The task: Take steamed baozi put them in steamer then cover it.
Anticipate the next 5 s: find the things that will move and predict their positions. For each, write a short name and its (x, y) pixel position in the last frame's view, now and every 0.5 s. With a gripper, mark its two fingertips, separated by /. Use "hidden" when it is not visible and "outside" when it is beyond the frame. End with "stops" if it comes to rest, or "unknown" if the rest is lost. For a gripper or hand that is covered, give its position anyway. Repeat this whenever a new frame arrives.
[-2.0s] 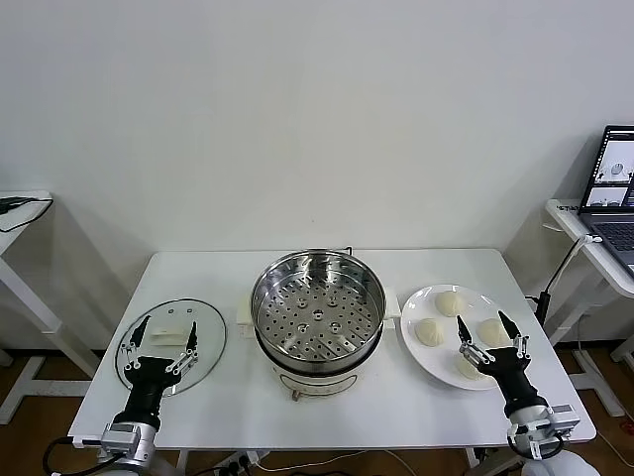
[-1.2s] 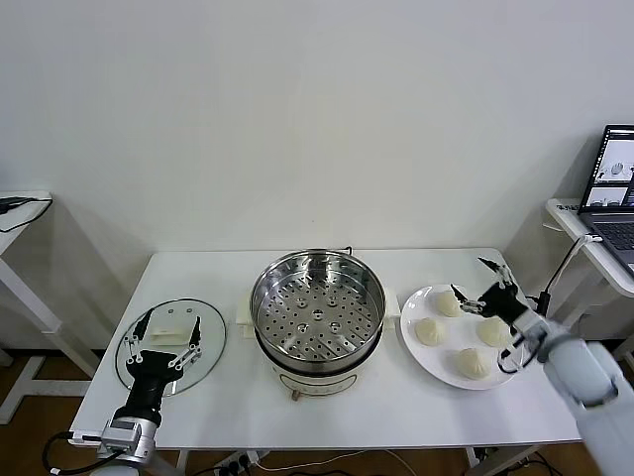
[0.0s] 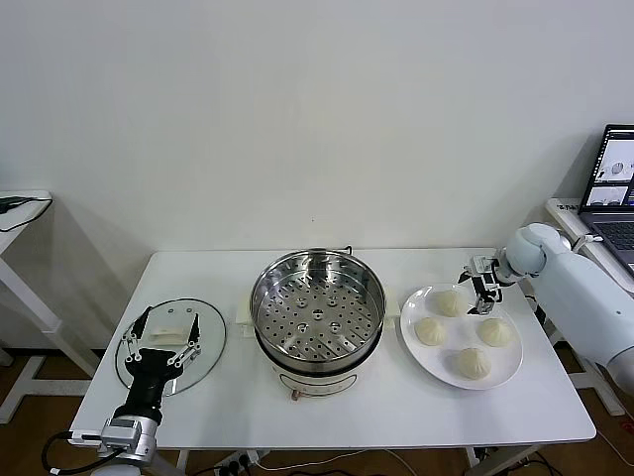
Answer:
white baozi: (450, 303) (450, 303) (448, 303) (449, 303) (453, 267) (388, 245) (342, 263) (323, 274) (320, 278) (317, 282) (315, 285)
robot's left gripper: (147, 309)/(196, 316) (146, 310)/(195, 317) (146, 310)/(195, 317) (149, 311)/(197, 318) (146, 310)/(195, 317) (136, 310)/(187, 318) (130, 311)/(181, 318) (129, 313)/(179, 321) (129, 314)/(179, 321) (133, 314)/(183, 321) (143, 313)/(192, 322)
robot's right gripper: (464, 286)/(472, 317) (455, 291)/(462, 321) (451, 292)/(457, 319) (455, 292)/(461, 315) (437, 250)/(453, 274) (364, 245)/(393, 258) (329, 265)/(359, 270) (310, 278)/(338, 281) (302, 281)/(338, 285) (339, 249)/(375, 265) (422, 268)/(444, 302)

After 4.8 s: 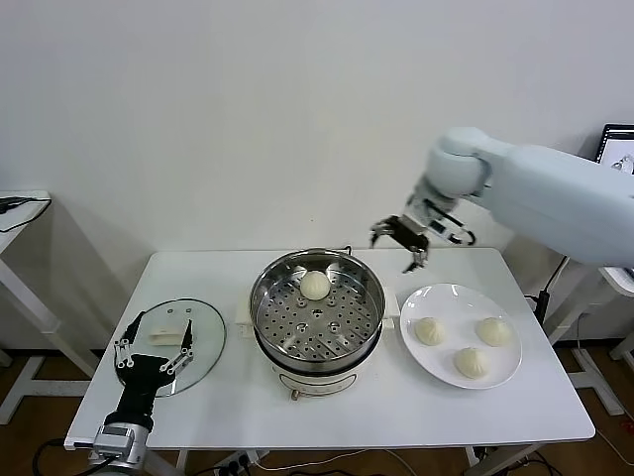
white baozi: (430, 331) (430, 331) (430, 331) (430, 331) (429, 331) (429, 331) (425, 315) (420, 296) (374, 287) (311, 295) (288, 302)
robot's left gripper: (139, 314)/(189, 322) (148, 314)/(197, 322) (149, 316)/(198, 325) (150, 318)/(198, 326) (151, 318)/(199, 327) (152, 318)/(200, 327) (154, 317)/(202, 326) (153, 315)/(201, 325) (147, 309)/(196, 320) (134, 306)/(185, 315) (128, 307)/(179, 315)
robot's right gripper: (396, 252)/(425, 281) (437, 288)/(451, 322) (440, 306)/(447, 339) (438, 314)/(442, 346) (437, 318)/(441, 350) (436, 320)/(439, 347) (446, 311)/(450, 339) (442, 278)/(448, 310) (373, 273)/(379, 308) (315, 282)/(320, 314) (296, 288)/(300, 318)

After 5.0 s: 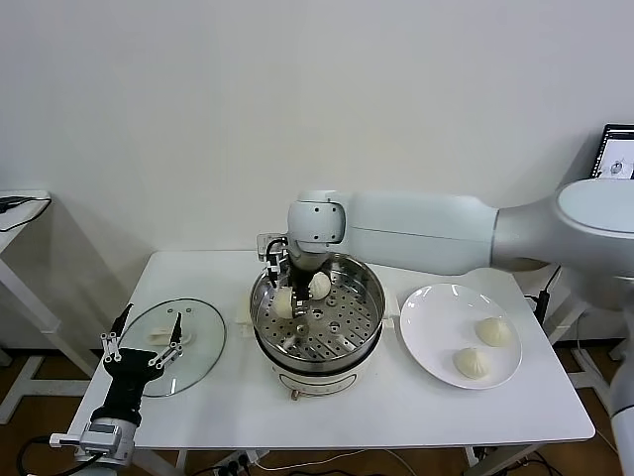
white baozi: (474, 363) (474, 363) (474, 363) (474, 363) (474, 363) (473, 363) (472, 363) (472, 358) (458, 301) (398, 260) (335, 277)
robot's left gripper: (128, 307)/(179, 315) (128, 308)/(179, 317) (133, 309)/(184, 318) (138, 310)/(189, 320) (137, 312)/(187, 320) (140, 314)/(189, 323) (140, 315)/(189, 323) (141, 315)/(190, 323) (146, 312)/(194, 321) (144, 311)/(193, 320) (139, 311)/(188, 320)
robot's right gripper: (296, 288)/(300, 318) (295, 288)/(300, 324) (369, 268)/(376, 305) (457, 301)/(468, 338) (480, 332)/(493, 368) (473, 344)/(486, 379) (474, 351)/(483, 378) (476, 346)/(485, 373) (461, 284)/(470, 311) (390, 239)/(412, 263) (323, 274)/(354, 284)

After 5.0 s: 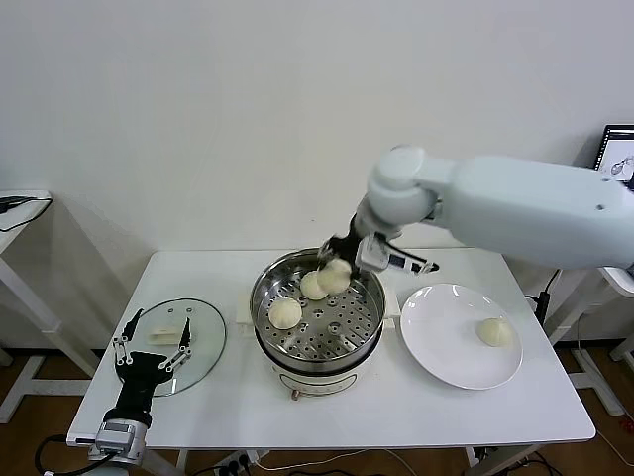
white baozi: (335, 277) (319, 315) (317, 337) (318, 340) stops
robot's left gripper: (139, 311)/(188, 320) (138, 311)/(187, 320) (133, 312)/(182, 321) (132, 313)/(181, 321) (136, 313)/(185, 321) (142, 313)/(190, 322) (149, 312)/(198, 322) (153, 312)/(201, 322) stops
robot's right gripper: (323, 274)/(354, 284) (308, 313)/(340, 315) (307, 336)/(339, 334) (308, 341)/(346, 339) (340, 294)/(380, 306) (433, 275)/(461, 306) (486, 293)/(505, 326) (498, 310)/(511, 343) (497, 316)/(508, 348) stops

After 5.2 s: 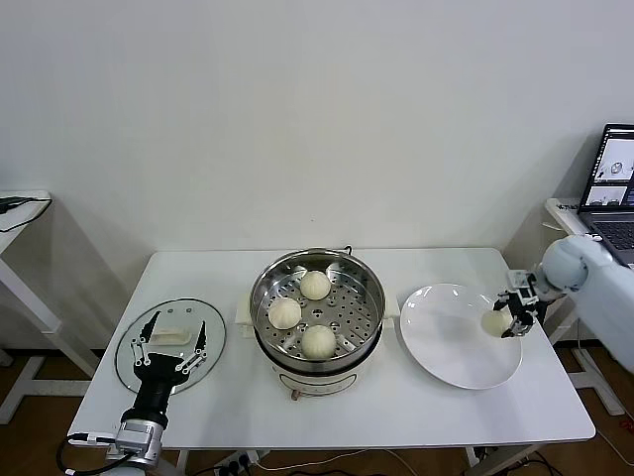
white baozi: (497, 322) (466, 288) (406, 287) (371, 294) (356, 300) (349, 305) (348, 308) stops
robot's left gripper: (156, 314)/(203, 324) (161, 311)/(208, 322) (160, 306)/(208, 318) (156, 305)/(204, 317) (155, 307)/(203, 319) (158, 307)/(205, 319) (158, 308)/(206, 320) (159, 310)/(207, 322) (155, 305)/(203, 317) (147, 294)/(197, 305) (141, 291)/(192, 301)
robot's right gripper: (500, 312)/(508, 338) (465, 275)/(473, 305) (408, 274)/(419, 308) (371, 280)/(381, 312) (355, 284)/(363, 314) (356, 291)/(365, 320) (355, 296)/(364, 325) (356, 284)/(366, 319) (382, 243)/(386, 280) (420, 162)/(394, 193) (493, 202)/(452, 211)

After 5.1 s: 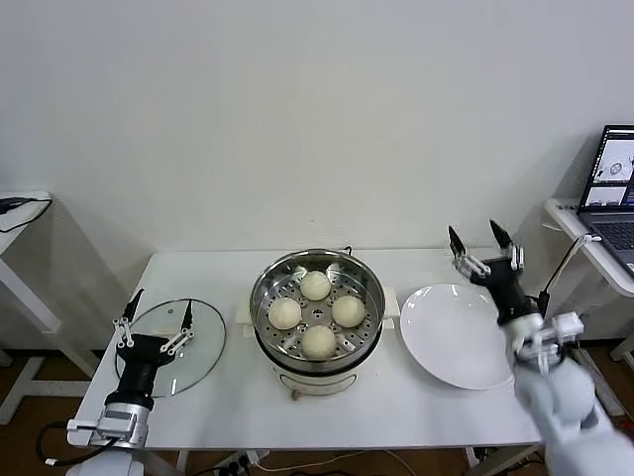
glass lid with cream handle: (170, 347) (170, 347) (170, 347) (170, 347) (170, 347) (170, 347) (170, 347) (165, 349) (121, 321) (164, 305) (236, 300)
robot's left gripper: (140, 291)/(190, 301) (133, 309)/(181, 321) (152, 331)/(176, 352) (163, 335)/(172, 357) (160, 318)/(167, 340) (168, 308)/(173, 330) (171, 313)/(174, 326) (169, 318)/(170, 321) (126, 286)/(127, 290) (142, 257)/(144, 262) (228, 256)/(230, 260)
robot's right gripper: (499, 225)/(457, 231) (510, 296)/(468, 293) (511, 313)/(468, 306) (514, 318)/(471, 310) (514, 321)/(472, 313) (514, 324)/(470, 317) (512, 325)/(469, 319) (509, 325)/(466, 318) (504, 321)/(462, 315) (508, 319)/(466, 312) (515, 322)/(472, 314)

